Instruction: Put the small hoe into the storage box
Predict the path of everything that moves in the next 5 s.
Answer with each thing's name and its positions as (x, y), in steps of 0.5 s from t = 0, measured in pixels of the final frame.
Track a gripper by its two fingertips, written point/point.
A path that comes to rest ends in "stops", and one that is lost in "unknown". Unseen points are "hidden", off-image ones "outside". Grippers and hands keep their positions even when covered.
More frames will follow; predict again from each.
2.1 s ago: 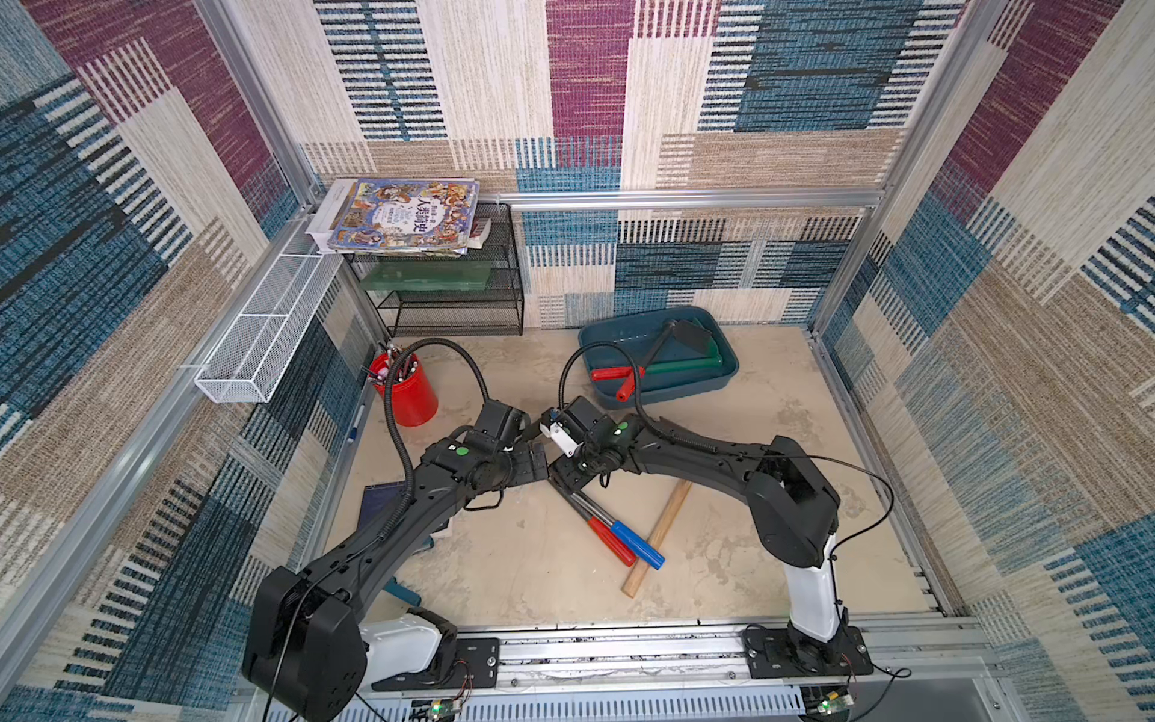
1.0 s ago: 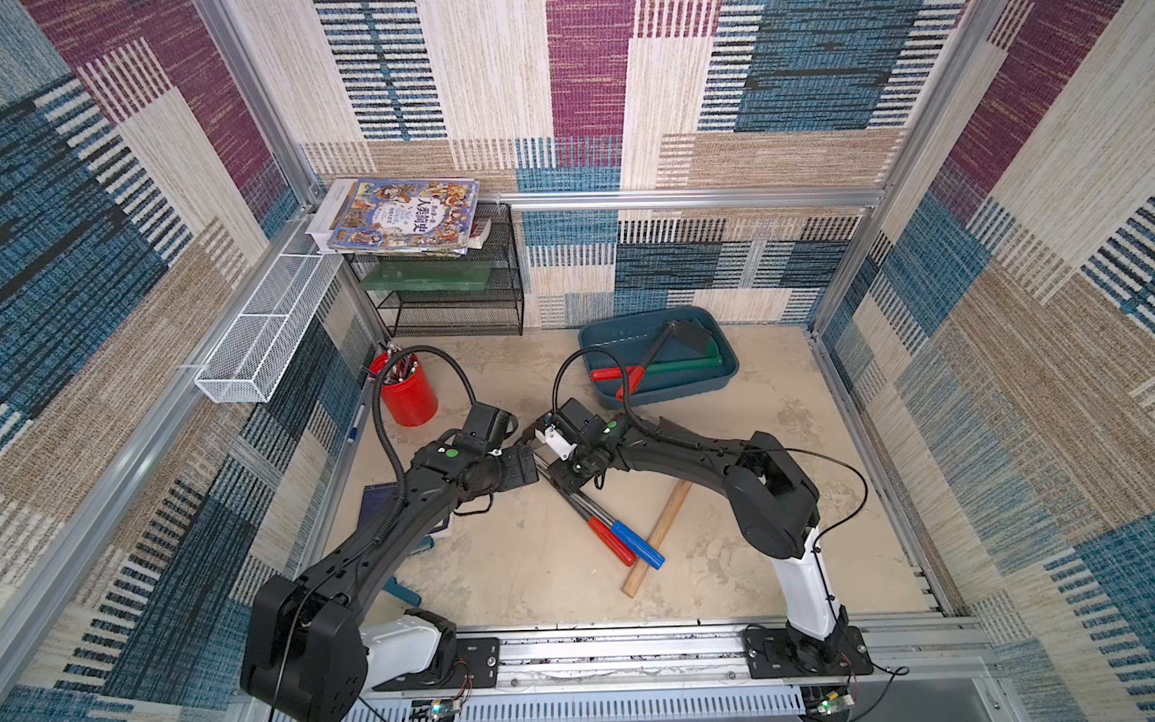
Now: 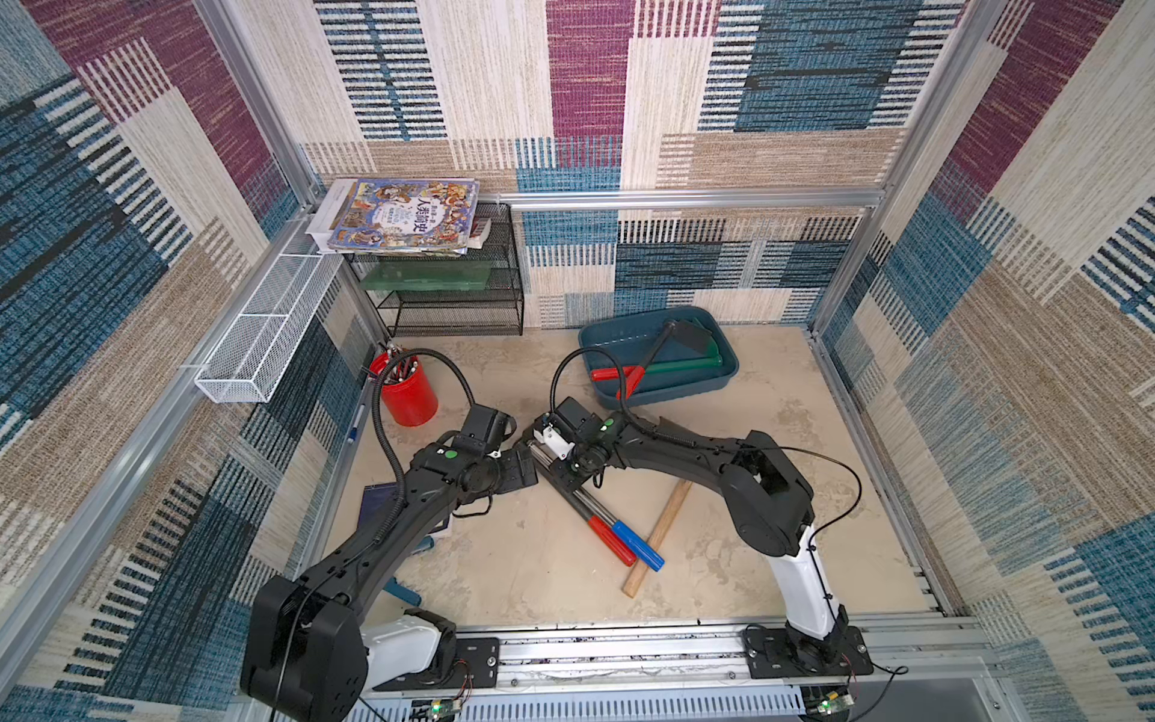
blue-handled metal hoe: (599, 504) (601, 501) (597, 490) (594, 469) (602, 444) (617, 415) (624, 396) (633, 384) (641, 374) (648, 364) (653, 359)
robot's left gripper: (485, 484)/(531, 471) (485, 485)/(531, 471) (486, 483)/(532, 469) (486, 482)/(532, 469) (491, 481)/(536, 468) (499, 475)/(543, 463) (517, 470)/(558, 460) (525, 458)/(565, 451) stops
robot's right gripper: (558, 480)/(564, 475) (560, 476)/(567, 470) (554, 465)/(562, 459) (554, 436)/(563, 432) (571, 401)/(580, 400) (597, 369)/(606, 371) (612, 346)/(620, 350) (624, 341)/(632, 346) (643, 336)/(650, 342) (657, 335)/(663, 342) (664, 331)/(669, 338)

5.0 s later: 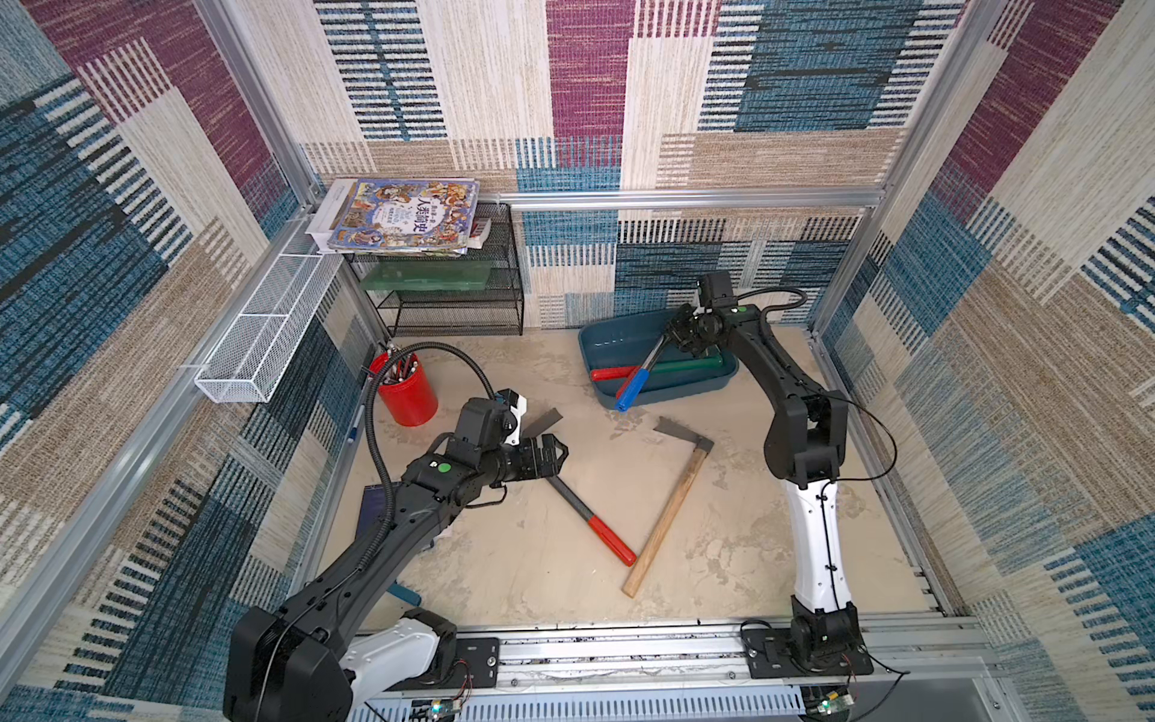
robot's right gripper: (663, 331)/(669, 338) (667, 335)/(672, 342) (666, 332)/(670, 339) (665, 328)/(669, 335) (665, 326)/(669, 335) (666, 324)/(672, 338) (660, 310)/(673, 334) (657, 311)/(676, 335) (664, 330)/(689, 349) (666, 350)/(695, 364) (662, 377)/(695, 386)

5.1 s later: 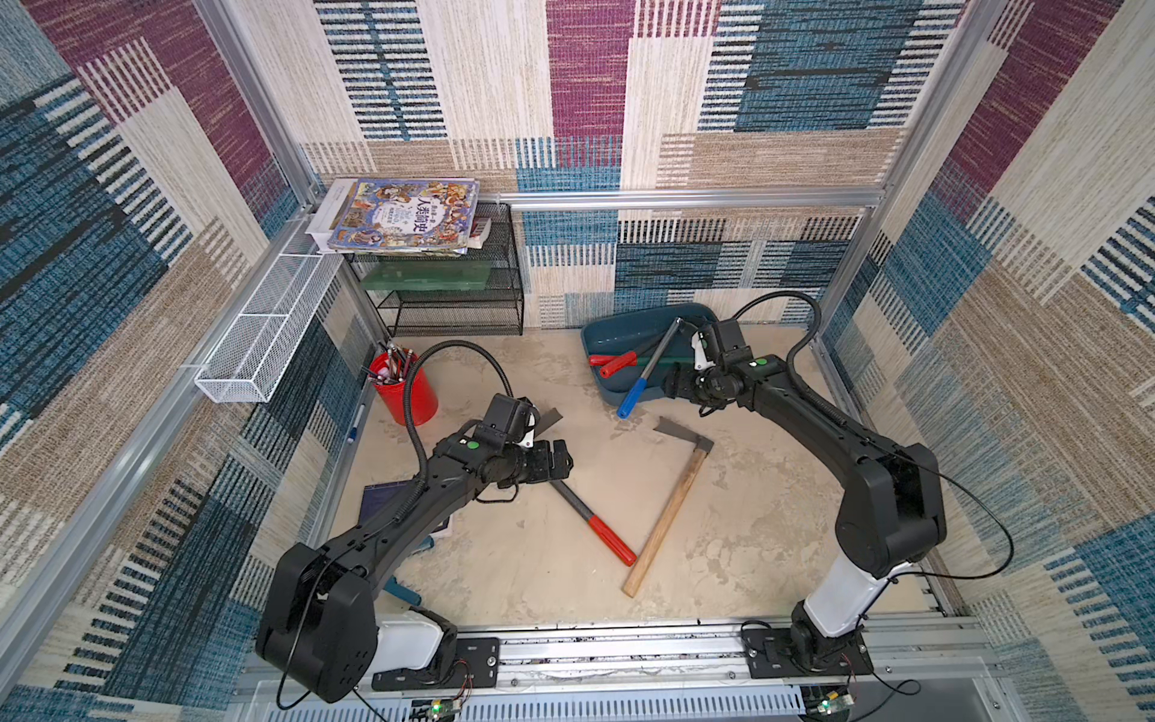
robot's left gripper: (530, 471)/(572, 464) (532, 476)/(574, 469) (535, 471)/(579, 470) (540, 474)/(584, 475) (549, 481)/(593, 484) (552, 487)/(596, 490) (553, 488)/(597, 492) (552, 490)/(596, 494) (552, 491)/(596, 494) (551, 489)/(595, 493) (556, 482)/(600, 486)
robot's right gripper: (663, 385)/(694, 393) (678, 421)/(708, 431) (684, 446)/(711, 459) (687, 450)/(711, 465) (683, 465)/(706, 478) (677, 467)/(698, 479) (677, 473)/(695, 483) (677, 475)/(691, 482) (679, 475)/(690, 481) (683, 468)/(694, 474) (690, 457)/(701, 464)

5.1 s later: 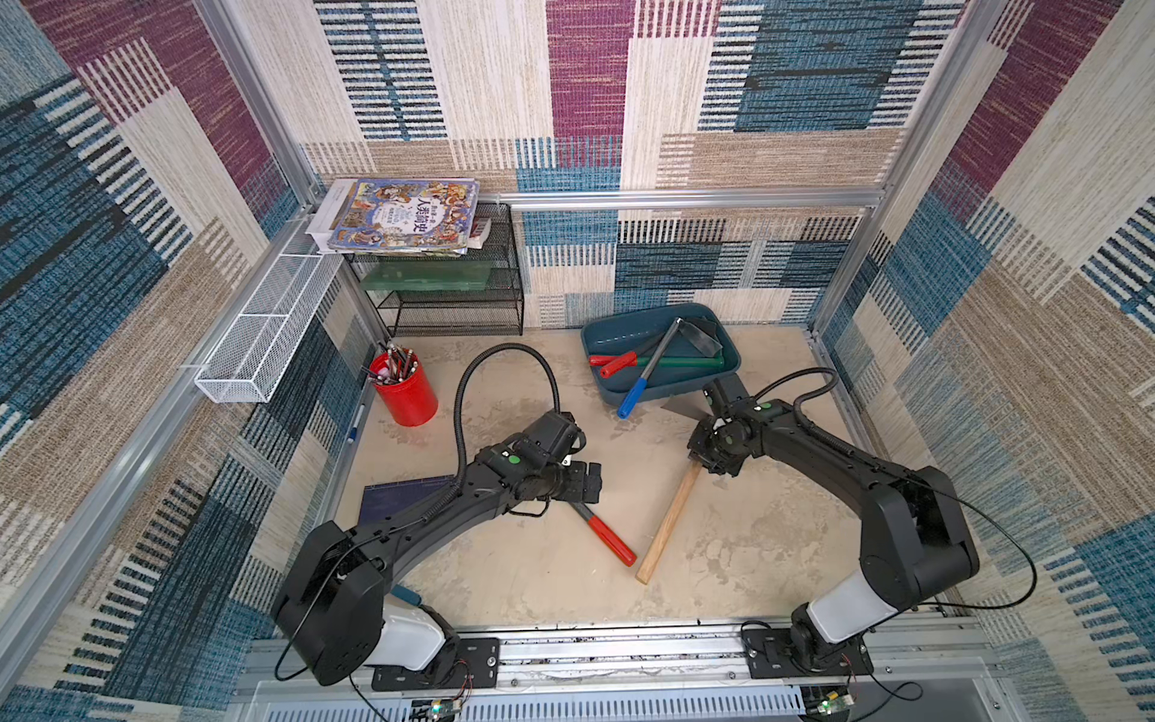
wooden-handled hoe: (679, 491) (686, 464) (689, 431) (687, 403) (683, 381) (677, 365) (676, 363) (675, 364) (672, 364) stops
robot's right gripper: (691, 456)/(702, 463) (698, 437)/(708, 445) (705, 400)/(715, 409) (702, 371)/(710, 380) (697, 359)/(704, 368) (690, 350)/(696, 360) (691, 353)/(696, 362) (694, 355)/(699, 364) (692, 358)/(696, 367) (687, 356)/(692, 366) (681, 353)/(685, 363)

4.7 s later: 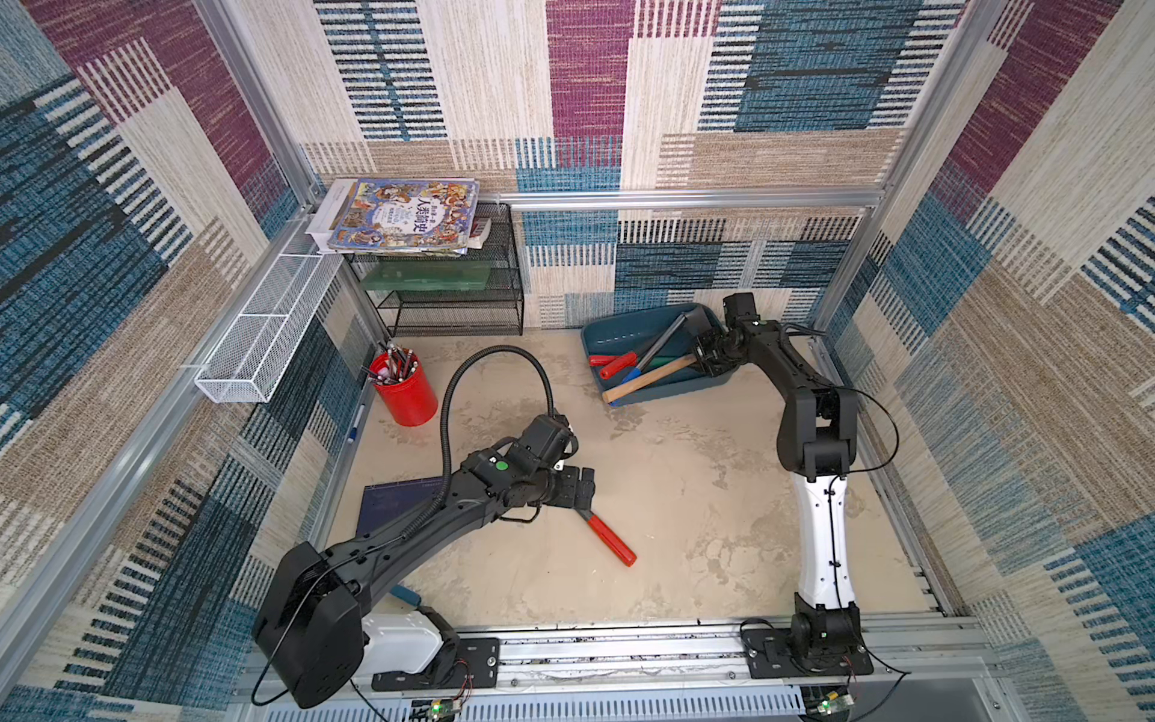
robot's left gripper: (549, 485)/(594, 490) (548, 486)/(593, 491) (548, 486)/(593, 492) (548, 487)/(593, 492) (548, 487)/(594, 492) (547, 481)/(594, 484) (541, 481)/(589, 483) (539, 475)/(586, 475) (529, 478)/(576, 475) (518, 486)/(565, 479) (513, 492)/(558, 477)
robot's right gripper: (684, 355)/(688, 365) (681, 354)/(685, 364) (683, 356)/(689, 369) (682, 345)/(693, 371) (686, 333)/(702, 364) (683, 338)/(703, 367) (680, 350)/(708, 375) (662, 366)/(700, 385) (629, 401)/(670, 406) (613, 442)/(653, 437) (605, 461)/(644, 451)

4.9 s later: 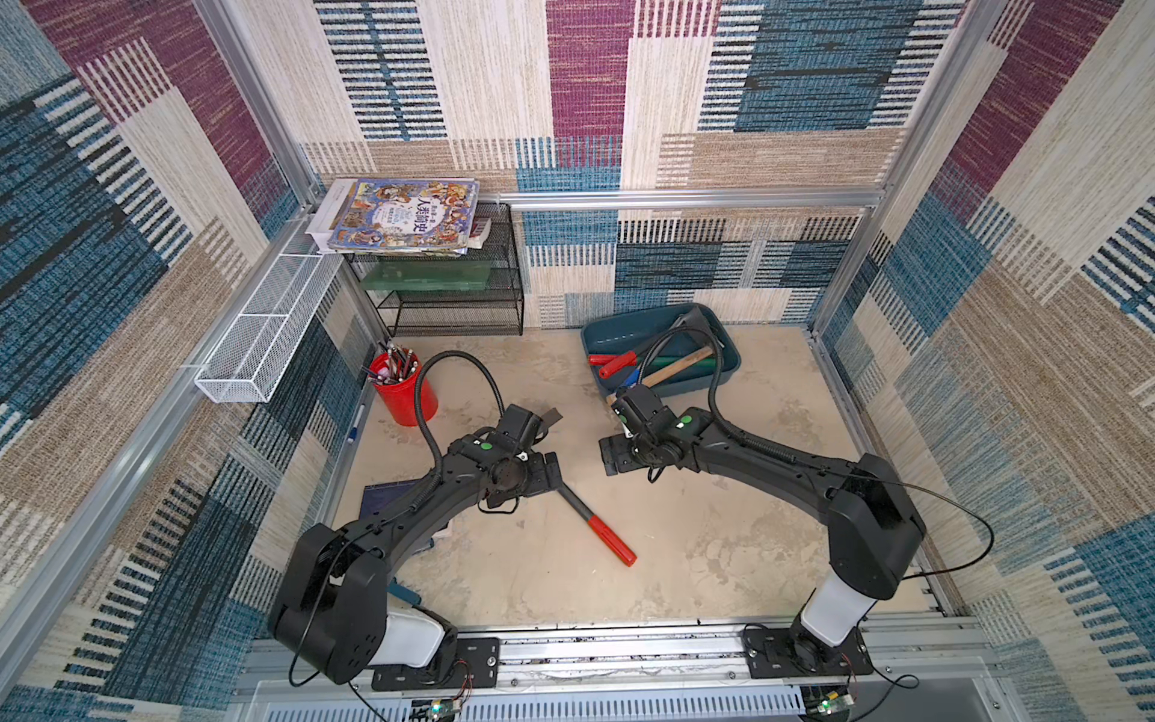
grey hoe with red grip: (574, 493) (574, 493) (574, 493) (574, 493) (574, 493) (574, 493) (570, 495) (562, 499) (559, 495) (555, 490) (552, 483)
robot's left gripper: (512, 493)/(557, 479) (523, 490)/(565, 471) (537, 486)/(574, 465) (538, 485)/(573, 464) (542, 487)/(571, 468) (543, 484)/(566, 470) (543, 485)/(557, 477) (543, 479)/(553, 474) (541, 473)/(551, 469) (544, 466)/(555, 463) (544, 456)/(555, 454)
robot's right gripper: (604, 458)/(644, 449) (607, 468)/(648, 457) (604, 484)/(642, 467) (607, 489)/(645, 471) (609, 488)/(648, 471) (613, 487)/(653, 470) (616, 488)/(657, 472) (617, 487)/(658, 471) (611, 490)/(648, 474) (603, 486)/(638, 469) (596, 472)/(630, 455)

